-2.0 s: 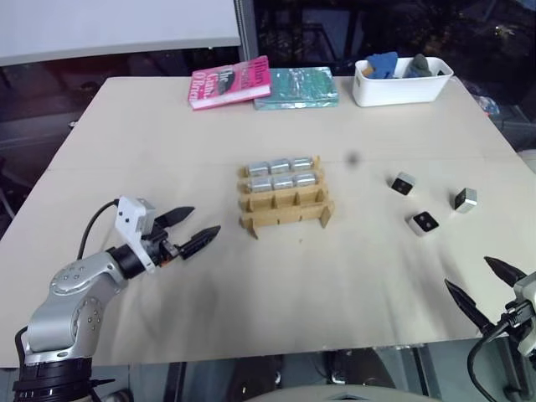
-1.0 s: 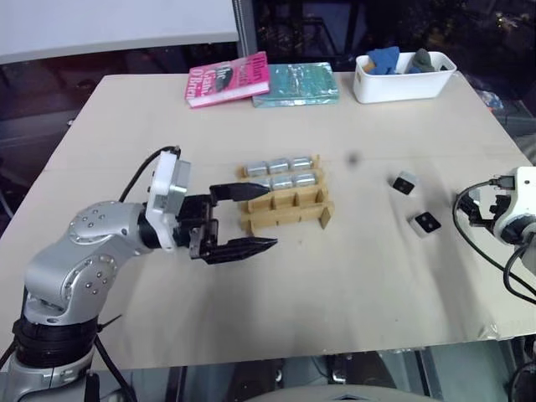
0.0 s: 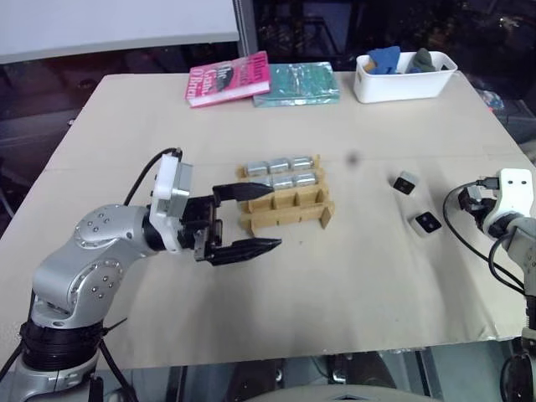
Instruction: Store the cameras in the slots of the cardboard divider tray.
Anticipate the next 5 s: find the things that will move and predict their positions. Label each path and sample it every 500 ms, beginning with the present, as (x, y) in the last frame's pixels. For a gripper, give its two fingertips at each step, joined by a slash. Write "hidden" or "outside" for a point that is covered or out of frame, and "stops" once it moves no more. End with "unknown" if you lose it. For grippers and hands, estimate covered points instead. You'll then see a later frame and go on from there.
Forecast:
small silver and black camera: (470, 199) (353, 192) (345, 192) (340, 194) (342, 193) (319, 179) (262, 184) (259, 197) (265, 202) stops
left gripper: (275, 189)/(282, 241) (314, 162)/(324, 208) (326, 167)/(329, 207) (330, 182)/(330, 200) (332, 183)/(332, 200) (312, 171)/(312, 185) (256, 174)/(258, 188) (253, 184)/(255, 200) (261, 185)/(267, 208) (272, 185)/(283, 212) (283, 184)/(298, 216)
right gripper: (461, 201)/(481, 194) (348, 201)/(362, 182) (339, 203)/(354, 181) (332, 205)/(349, 181) (327, 206)/(353, 178) (337, 219)/(353, 179) (354, 237)/(373, 199) (359, 243)/(378, 205) (368, 242)/(388, 207) (386, 234)/(407, 207) (403, 227)/(426, 207)

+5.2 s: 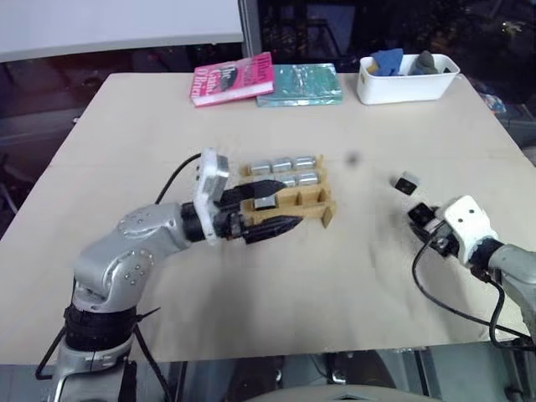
small silver and black camera: (423, 215) (347, 193) (327, 186) (306, 181) (288, 187) (287, 195) (287, 199) stops
small silver and black camera: (407, 183) (408, 184) (409, 184) (408, 184) (408, 184) (408, 184) (407, 183) (406, 181) (408, 173) (407, 160) (407, 159)
left gripper: (287, 184)/(304, 218) (322, 187)/(338, 205) (323, 182)/(336, 192) (305, 173)/(315, 184) (289, 177)/(296, 192) (291, 175)/(296, 200) (298, 172)/(305, 208) (299, 179)/(312, 221) (294, 184)/(310, 224) (295, 179)/(311, 218) (295, 178)/(312, 214)
right gripper: (410, 224)/(434, 207) (341, 213)/(351, 179) (325, 218)/(341, 176) (357, 227)/(383, 184) (402, 241)/(432, 200) (408, 243)/(441, 203) (405, 218)/(437, 190) (402, 186)/(427, 171) (400, 182)/(425, 165) (398, 181)/(425, 164) (397, 171)/(421, 157)

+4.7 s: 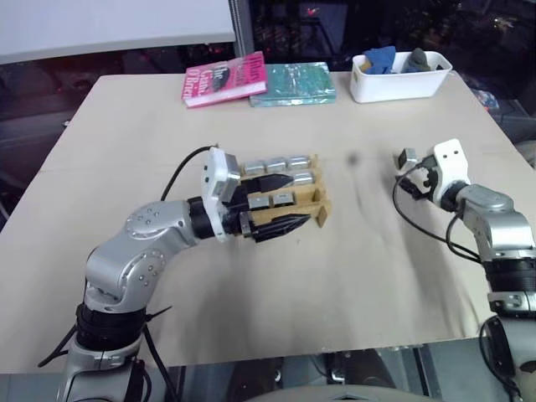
small silver and black camera: (407, 159) (407, 159) (410, 159) (382, 174) (355, 188) (343, 197) (345, 199) (350, 194) (349, 196) (346, 201) (336, 200)
left gripper: (295, 178)/(311, 216) (294, 177)/(312, 213) (294, 176)/(313, 211) (307, 177)/(320, 214) (320, 177)/(326, 217) (330, 178)/(330, 219) (330, 193)/(331, 211) (333, 188)/(335, 206) (338, 185)/(340, 208) (335, 189)/(337, 212) (327, 192)/(328, 210)
right gripper: (395, 176)/(422, 159) (398, 168)/(420, 156) (402, 162)/(418, 155) (373, 177)/(390, 164) (345, 192)/(363, 174) (332, 201)/(350, 180) (332, 203)/(352, 182) (338, 199)/(357, 175) (337, 200)/(356, 177) (333, 205)/(352, 183) (324, 211)/(345, 179)

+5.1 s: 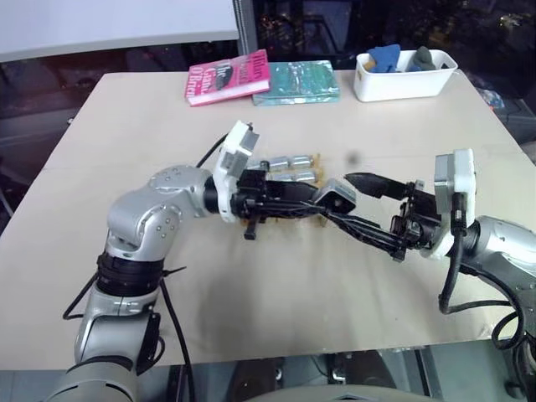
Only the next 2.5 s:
small silver and black camera: (334, 199) (309, 173) (312, 190) (311, 193) (307, 196) (313, 196)
left gripper: (325, 192)/(327, 209) (304, 165)/(308, 178) (307, 178)/(310, 194) (304, 179)/(308, 197) (288, 125)/(301, 150) (205, 199)/(234, 218)
right gripper: (322, 212)/(343, 177) (388, 236)/(410, 205) (384, 245)/(408, 214) (384, 243)/(408, 211) (375, 229)/(399, 199) (410, 261)/(436, 231)

